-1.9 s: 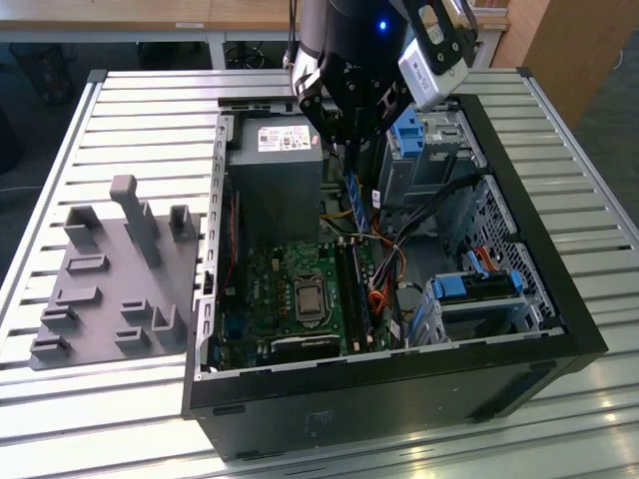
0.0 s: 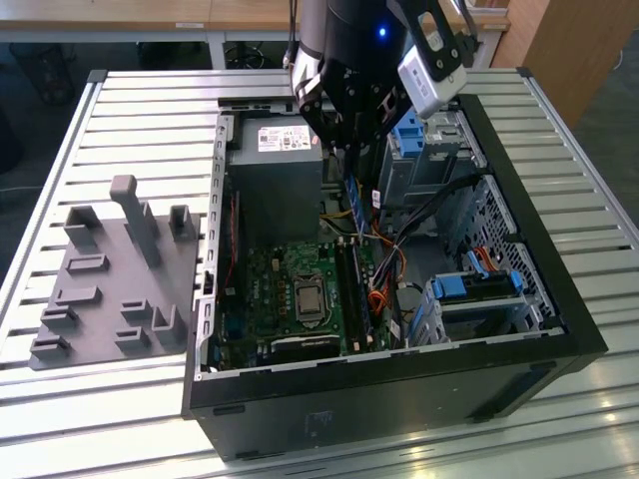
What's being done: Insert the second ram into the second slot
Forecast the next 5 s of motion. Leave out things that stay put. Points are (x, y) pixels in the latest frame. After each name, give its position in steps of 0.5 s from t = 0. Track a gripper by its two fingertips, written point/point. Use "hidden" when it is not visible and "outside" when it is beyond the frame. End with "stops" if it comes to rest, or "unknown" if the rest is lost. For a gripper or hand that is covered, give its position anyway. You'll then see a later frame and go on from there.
blue RAM stick: (353, 197) (353, 198) (353, 199) (353, 200) (353, 201) (352, 203) (352, 205) (351, 207) (351, 208) stops
black robot gripper: (346, 180)/(354, 180) (346, 181)/(354, 181) (346, 182)/(354, 182) (346, 182)/(354, 182) (346, 183)/(354, 183) (346, 185)/(354, 185) (346, 187)/(354, 187) (345, 189)/(353, 189) (345, 190)/(353, 190) stops

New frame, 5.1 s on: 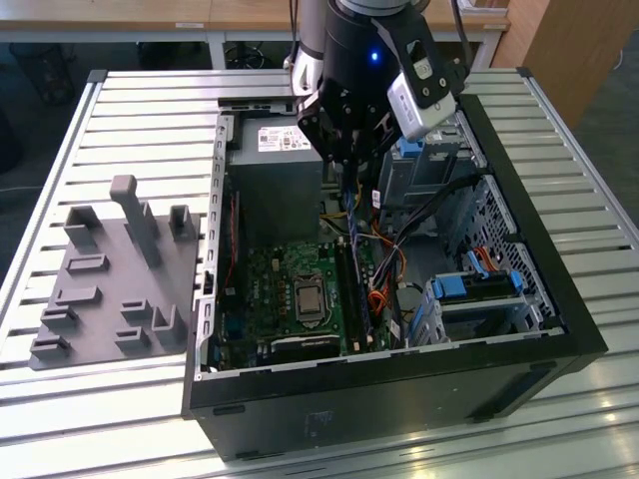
blue RAM stick: (350, 214) (350, 215) (350, 216) (350, 218) (350, 220) (350, 222) (350, 224) (349, 227) (349, 230) stops
black robot gripper: (344, 196)/(352, 196) (344, 197)/(352, 197) (344, 199)/(352, 199) (344, 201)/(352, 201) (344, 203)/(352, 203) (344, 205)/(352, 205) (344, 207)/(352, 207) (343, 210)/(351, 210) (343, 214)/(351, 214) stops

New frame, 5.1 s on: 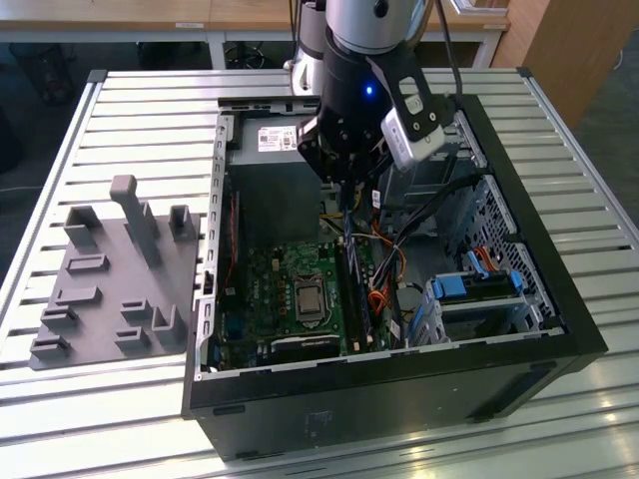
blue RAM stick: (349, 235) (349, 237) (348, 238) (348, 239) (348, 241) (348, 243) (348, 245) (348, 247) (348, 248) stops
black robot gripper: (343, 219)/(351, 219) (343, 220)/(351, 220) (342, 222)/(350, 222) (342, 224)/(350, 224) (342, 225)/(350, 225) (342, 226)/(350, 226) (342, 228)/(350, 228) (342, 230)/(350, 230) (342, 232)/(349, 232) stops

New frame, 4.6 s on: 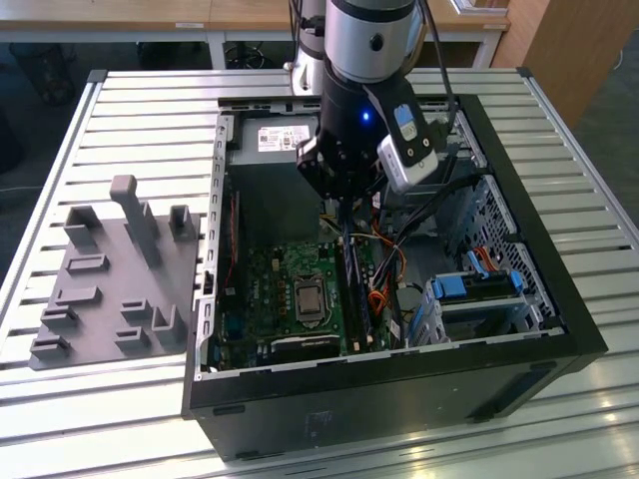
black robot gripper: (341, 235)/(349, 235) (341, 237)/(349, 237) (341, 239)/(349, 239) (341, 241)/(349, 241) (341, 242)/(348, 242) (341, 243)/(348, 243) (341, 244)/(348, 244) stops

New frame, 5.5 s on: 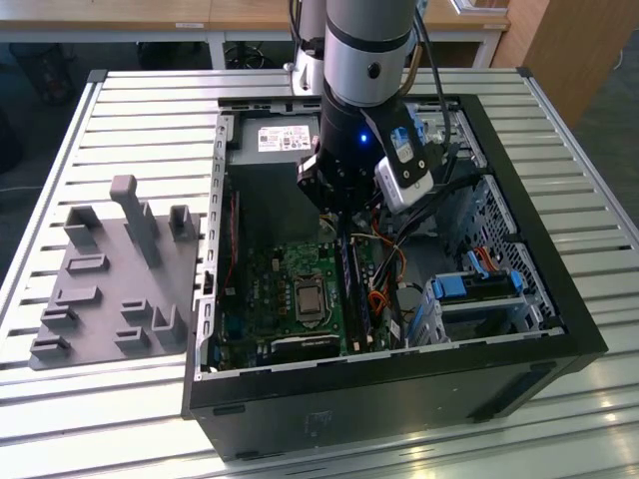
blue RAM stick: (347, 264) (347, 266) (346, 267) (346, 269) (346, 271) (346, 273) stops
black robot gripper: (341, 249)/(348, 249) (341, 251)/(348, 251) (341, 252)/(348, 252) (341, 254)/(348, 254) (341, 256)/(348, 256) (341, 258)/(348, 258) stops

